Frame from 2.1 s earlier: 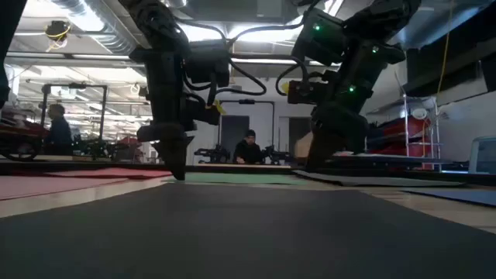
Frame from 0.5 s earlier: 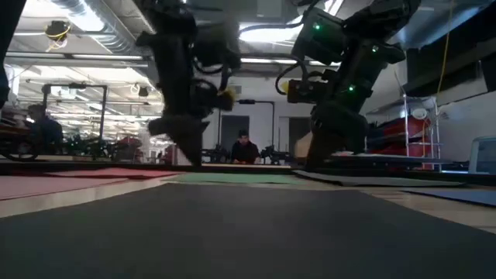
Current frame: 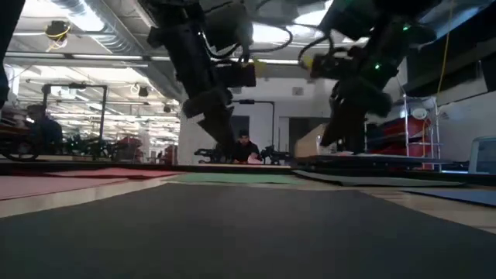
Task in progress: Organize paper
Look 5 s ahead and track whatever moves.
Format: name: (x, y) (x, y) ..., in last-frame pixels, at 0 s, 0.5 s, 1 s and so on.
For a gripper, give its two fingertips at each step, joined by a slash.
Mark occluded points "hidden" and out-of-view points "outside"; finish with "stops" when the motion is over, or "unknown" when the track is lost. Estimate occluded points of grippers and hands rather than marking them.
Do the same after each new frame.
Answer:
left gripper: (230, 156)/(233, 154) (263, 145)/(268, 141) (267, 143)/(270, 139) (263, 143)/(267, 139) (263, 143)/(267, 139) (264, 143)/(267, 139) (264, 143)/(268, 139) (264, 143)/(268, 139) (264, 143)/(268, 139) (264, 143)/(268, 139) (262, 147)/(266, 143)
right gripper: (324, 147)/(320, 144) (363, 155)/(357, 152) (377, 167)/(368, 164) (374, 188)/(370, 174) (367, 186)/(364, 175) (367, 185)/(363, 176) (367, 185)/(362, 178) (367, 186)/(362, 179) (371, 182)/(361, 175) (376, 178)/(361, 172) (369, 179)/(354, 172)

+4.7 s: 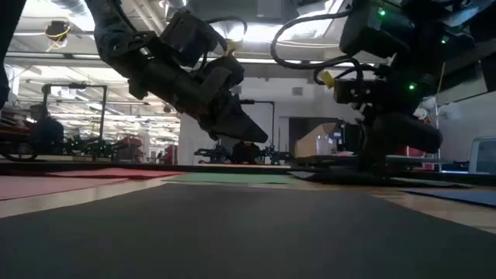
left gripper: (264, 143)/(268, 139) (261, 149)/(265, 145) (257, 156)/(262, 152) stops
right gripper: (377, 177)/(360, 170) (363, 181)/(350, 173) (348, 184)/(340, 176) (338, 186)/(333, 178) (336, 184)/(331, 177) (333, 182)/(329, 176) (330, 184)/(327, 180) (332, 181)/(328, 178) (336, 176)/(332, 173) (338, 180)/(335, 177) (334, 185)/(330, 182)

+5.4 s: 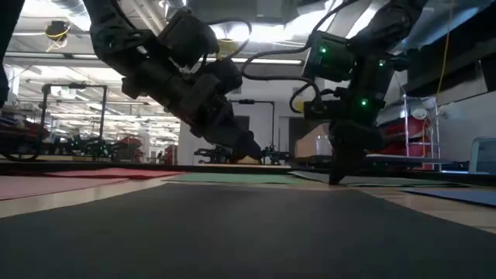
black paper sheet: (362, 179) (348, 169) (334, 158) (322, 149) (315, 148) (310, 147) (305, 148) (301, 148) (296, 149) (272, 170) (239, 205)
left gripper: (257, 160)/(261, 156) (258, 142)/(262, 138) (259, 125)/(263, 120) (260, 110)/(264, 104) (265, 108)/(269, 101) (272, 115)/(277, 108) (271, 121)/(276, 114) (264, 127)/(269, 120) (257, 133)/(262, 126) (190, 150)/(200, 144) (77, 173)/(94, 172)
right gripper: (333, 185)/(329, 183) (324, 154)/(320, 152) (314, 123)/(311, 121) (306, 97)/(301, 95) (299, 93)/(295, 90) (297, 91)/(292, 88) (306, 91)/(298, 83) (323, 93)/(309, 76) (339, 95)/(320, 69) (357, 105)/(330, 74) (374, 128)/(340, 103)

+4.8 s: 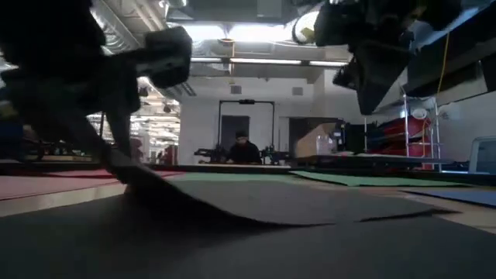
black paper sheet: (260, 197) (209, 216) (229, 214) (240, 208) (243, 207) (242, 208) stops
left gripper: (115, 165)/(129, 162) (19, 186)/(40, 188) (0, 194)/(0, 186) (54, 173)/(64, 172) (72, 164)/(92, 162) (66, 161)/(96, 156) (60, 158)/(100, 150) (76, 163)/(111, 155) (106, 172)/(128, 167) (137, 181)/(144, 179) (175, 172)/(180, 169)
right gripper: (366, 115)/(335, 83) (387, 146)/(348, 133) (358, 153)/(338, 118) (358, 153)/(337, 117) (359, 154)/(337, 116) (361, 154)/(338, 117) (363, 154)/(338, 117) (366, 164)/(345, 135) (369, 180)/(355, 164) (372, 197)/(366, 194) (367, 197)/(361, 194)

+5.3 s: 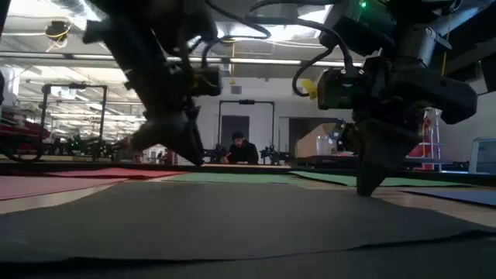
black paper sheet: (242, 211) (243, 210) (243, 210) (243, 210) (244, 212) (244, 217) (240, 219) (221, 209) (220, 207) (224, 206) (229, 206)
black paper sheet: (248, 225) (248, 225) (248, 225) (248, 225) (248, 225) (247, 226) (244, 226) (230, 222) (230, 221) (233, 220) (236, 219)
left gripper: (198, 167)/(202, 164) (208, 174)/(213, 171) (218, 180)/(224, 177) (227, 179)/(233, 176) (228, 186)/(234, 183) (230, 187)/(236, 184) (233, 182)/(239, 179) (236, 152)/(243, 148) (209, 154)/(215, 151) (173, 164)/(179, 162) (138, 174)/(143, 173)
right gripper: (364, 197)/(359, 195) (364, 197)/(358, 194) (363, 197)/(357, 194) (363, 197)/(357, 194) (363, 197)/(357, 194) (362, 196)/(355, 193) (358, 196)/(352, 193) (346, 194)/(340, 191) (348, 193)/(343, 190) (355, 193)/(349, 190) (361, 192)/(356, 189)

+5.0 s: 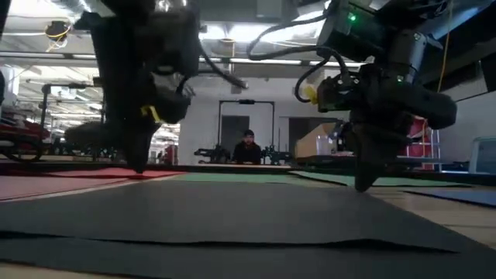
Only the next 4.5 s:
black paper sheet: (229, 206) (229, 206) (237, 208) (243, 210) (243, 210) (245, 213) (247, 216) stops
black paper sheet: (236, 219) (236, 219) (242, 220) (246, 221) (246, 222) (247, 224) stops
left gripper: (138, 174)/(143, 173) (144, 180)/(150, 179) (153, 182)/(159, 180) (157, 183)/(163, 181) (157, 183)/(164, 181) (159, 183)/(165, 181) (161, 183)/(167, 181) (163, 182)/(168, 180) (143, 181)/(149, 179) (123, 181)/(130, 179)
right gripper: (361, 192)/(356, 189) (360, 192)/(354, 188) (358, 190)/(352, 187) (380, 180)/(374, 177) (392, 192)/(385, 189) (369, 193)/(363, 190) (355, 191)/(350, 189) (353, 190)/(347, 188) (364, 193)/(358, 190) (375, 195)/(368, 193)

